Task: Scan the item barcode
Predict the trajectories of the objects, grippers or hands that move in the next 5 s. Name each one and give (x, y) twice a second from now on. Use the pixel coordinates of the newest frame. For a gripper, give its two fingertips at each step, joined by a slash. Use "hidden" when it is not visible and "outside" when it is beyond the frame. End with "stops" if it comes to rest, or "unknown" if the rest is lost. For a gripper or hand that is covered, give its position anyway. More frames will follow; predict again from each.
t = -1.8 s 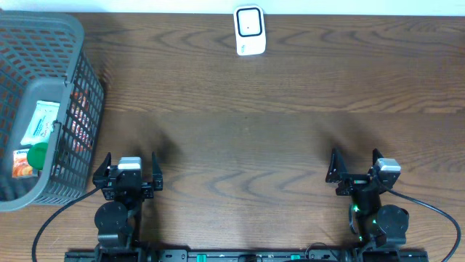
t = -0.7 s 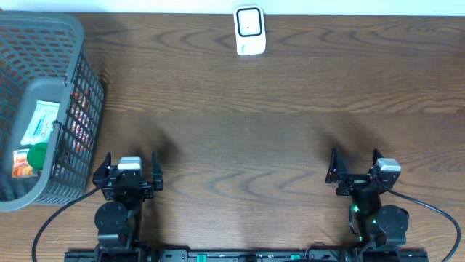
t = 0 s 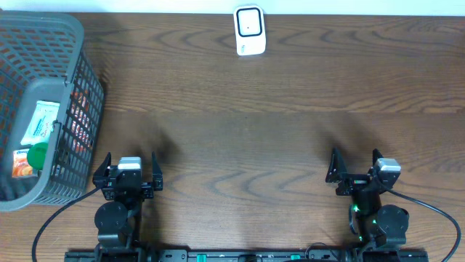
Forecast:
robot's left gripper: (111, 154)/(152, 154) (111, 154)/(152, 154) (111, 154)/(152, 154) (113, 157)/(152, 155) (117, 147)/(157, 146) (128, 144)/(166, 146) (135, 149)/(171, 151) (128, 132)/(166, 132) (119, 128)/(159, 126) (101, 122)/(141, 114) (96, 126)/(135, 115)

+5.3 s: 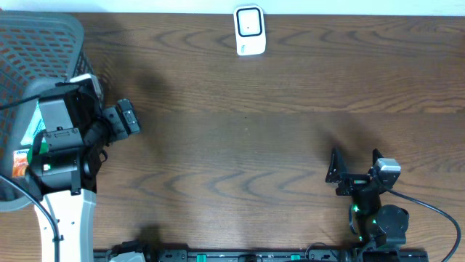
robot's left gripper: (91, 118)/(131, 107) (92, 117)/(132, 106) (82, 105)/(123, 94) (27, 83)/(70, 62) outside/(5, 92) (12, 148)/(36, 114) (28, 160)/(50, 127) (30, 165)/(53, 132) (31, 169)/(54, 138) (32, 172)/(54, 140) (45, 176)/(63, 146)

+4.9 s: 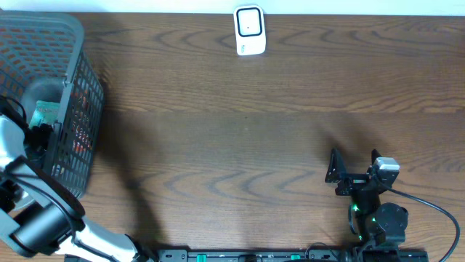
green-lidded jar: hidden hidden hidden hidden (212, 99) (217, 127) (217, 129) (217, 124) stops
robot's left gripper: (42, 176)/(61, 145) (48, 173)/(61, 152) (7, 136)/(20, 110) (63, 62)/(77, 41) (202, 107)/(226, 101) (205, 132)/(224, 120) (200, 143)/(225, 125) (183, 58)/(223, 45) outside/(24, 80) (21, 147)/(37, 110) (51, 156)/(52, 121)

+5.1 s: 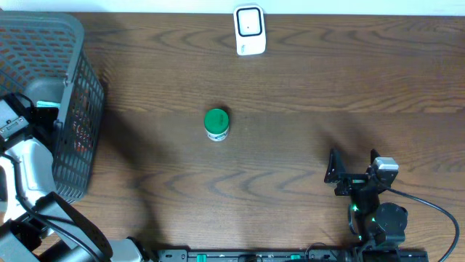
light teal wipes packet: (41, 124) (39, 122) (39, 122) (39, 122) (39, 122) (41, 115) (41, 124) (42, 154) stops
robot's left gripper: (49, 153)/(49, 118) (46, 150)/(44, 115) (34, 152)/(34, 116) (37, 161)/(37, 126) (41, 151)/(41, 119) (44, 137)/(45, 120) (51, 140)/(51, 139) outside (22, 161)/(22, 124) (41, 181)/(36, 146) (41, 185)/(36, 151)

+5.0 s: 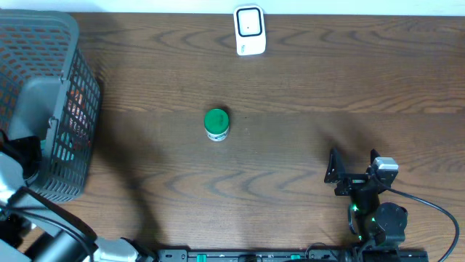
light teal wipes packet: (42, 154) (42, 154) (38, 150) (23, 107) (76, 69) (240, 123) (260, 136) stops
robot's left gripper: (41, 185)/(36, 151) (44, 184)/(40, 150) (44, 153)/(44, 152) outside (131, 36)/(132, 36) (275, 123)/(277, 123) (255, 133)/(259, 131) (252, 90)/(285, 78) (33, 80)/(69, 46) outside outside/(22, 137)

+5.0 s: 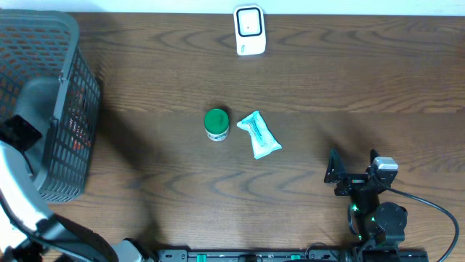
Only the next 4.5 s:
small orange packet: hidden (15, 169) hidden hidden hidden hidden (64, 31) hidden hidden (191, 129)
robot's left gripper: outside/(22, 137) outside/(23, 156) (7, 186)/(37, 160) (3, 182)/(34, 158) (15, 175)/(34, 159) (12, 165)/(24, 154) outside (167, 89)/(182, 82) (187, 126)/(195, 114) (182, 137)/(194, 108)

